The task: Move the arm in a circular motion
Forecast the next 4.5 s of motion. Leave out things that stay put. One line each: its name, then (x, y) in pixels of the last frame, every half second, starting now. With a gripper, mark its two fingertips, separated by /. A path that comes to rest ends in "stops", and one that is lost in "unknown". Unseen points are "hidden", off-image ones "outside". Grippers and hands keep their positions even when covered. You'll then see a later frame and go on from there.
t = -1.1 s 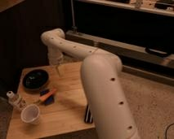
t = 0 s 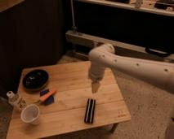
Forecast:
robot's right gripper: (94, 92)/(88, 79) (96, 103)/(91, 87) (79, 104)/(74, 89) (60, 102)/(53, 90) (45, 91)/(38, 80) (47, 79)/(41, 68) (60, 77)/(56, 65) (76, 80)/(74, 67) (90, 91)/(89, 77) (89, 102)/(85, 87)

